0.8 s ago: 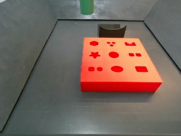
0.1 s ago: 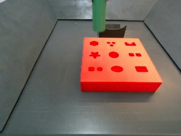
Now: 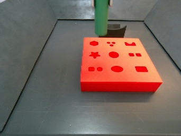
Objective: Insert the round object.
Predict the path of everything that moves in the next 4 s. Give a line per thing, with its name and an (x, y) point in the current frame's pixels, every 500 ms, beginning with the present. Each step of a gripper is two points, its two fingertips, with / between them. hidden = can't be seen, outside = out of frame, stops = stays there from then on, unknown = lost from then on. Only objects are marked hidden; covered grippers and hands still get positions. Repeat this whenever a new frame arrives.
green cylinder: (101, 15) (115, 16) (121, 22) (122, 29) (121, 35) (118, 38) (116, 43) (115, 49) (115, 53)
gripper: (109, 5)/(94, 7) (122, 7)/(107, 9) (129, 18)/(114, 20) (131, 27)/(117, 28) (128, 32)/(115, 32) (125, 35)/(113, 34) (122, 40)/(110, 39) (121, 51)/(110, 49) (121, 53)/(110, 51)

